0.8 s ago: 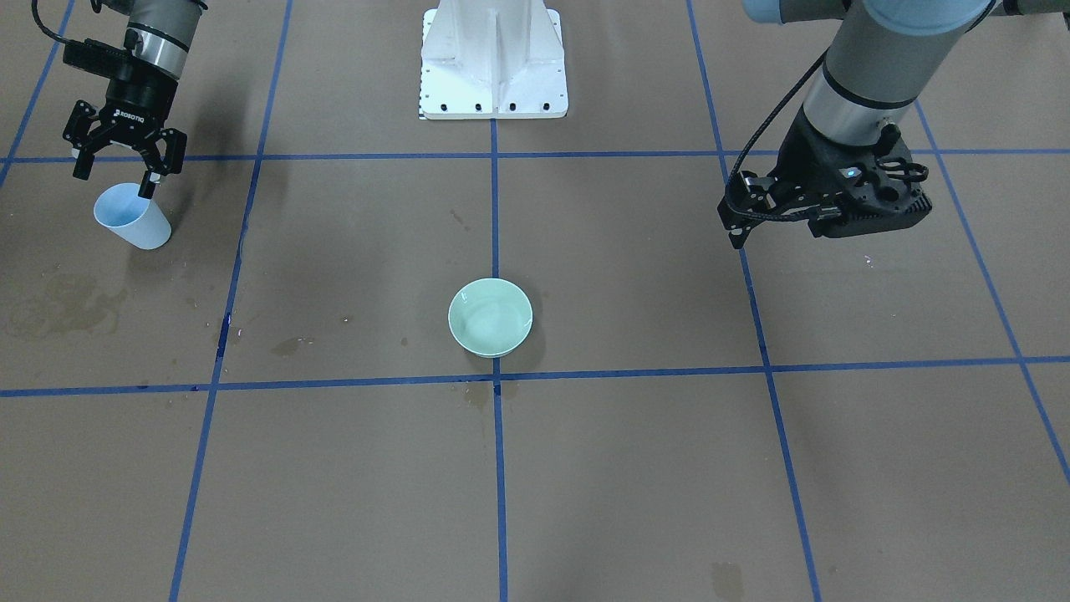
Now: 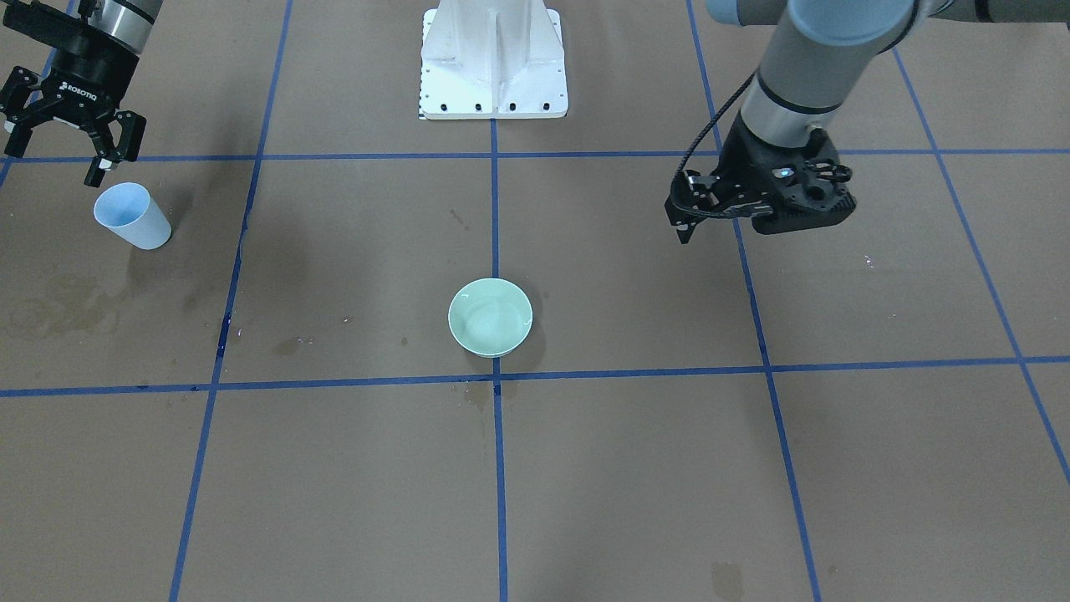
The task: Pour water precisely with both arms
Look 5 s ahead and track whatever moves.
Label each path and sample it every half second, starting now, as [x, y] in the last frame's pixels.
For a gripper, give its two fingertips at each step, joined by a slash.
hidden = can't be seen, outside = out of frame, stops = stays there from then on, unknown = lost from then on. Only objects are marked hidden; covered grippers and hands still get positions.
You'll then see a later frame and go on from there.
mint green bowl: [490, 318] [490, 318] [490, 318] [490, 318] [488, 319] [487, 319] [482, 315] [495, 303] [614, 273] [733, 244] [805, 231]
robot's left gripper: [756, 228]/[688, 237] [671, 236]/[608, 243] [592, 272]/[532, 280] [563, 301]/[506, 310] [553, 307]/[498, 317] [542, 308]/[503, 315] [518, 310]/[517, 310] [524, 297]/[523, 298] [664, 282]/[663, 282] [799, 233]/[798, 233] [840, 233]/[839, 233]
robot's right gripper: [90, 184]/[17, 157] [67, 203]/outside [34, 241]/outside [5, 287]/outside outside outside outside outside outside outside outside

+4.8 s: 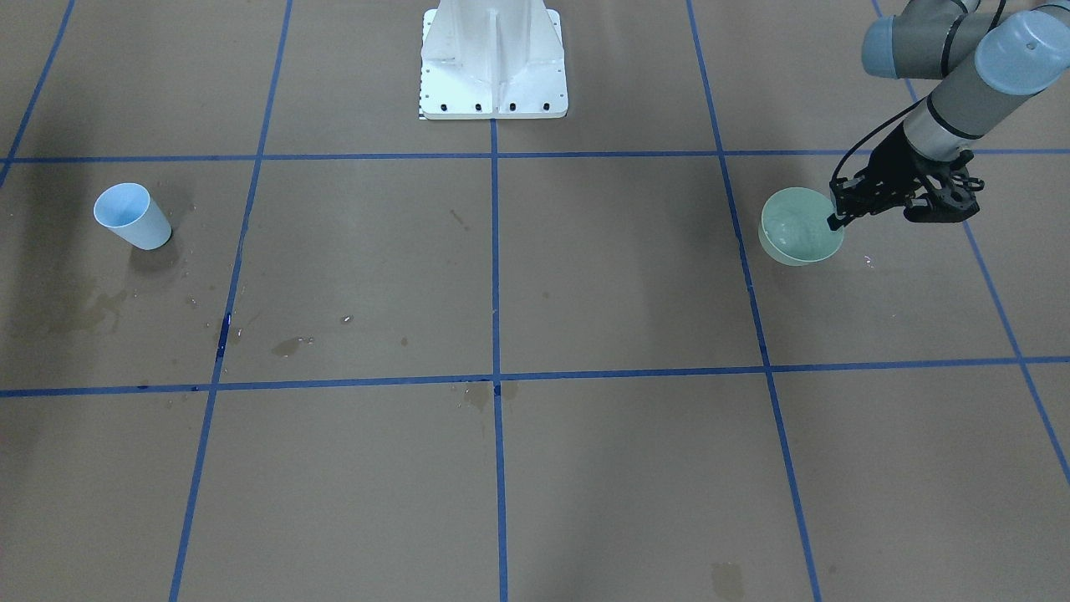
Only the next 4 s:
mint green bowl: [801, 227] [811, 236] [821, 244] [823, 247] stops
robot's left gripper: [831, 226]/[830, 226] [845, 237]/[844, 237] [853, 242]/[852, 242] [866, 245]/[852, 246] [918, 244]/[866, 245] [1004, 242]/[935, 239] outside/[1036, 233] outside outside

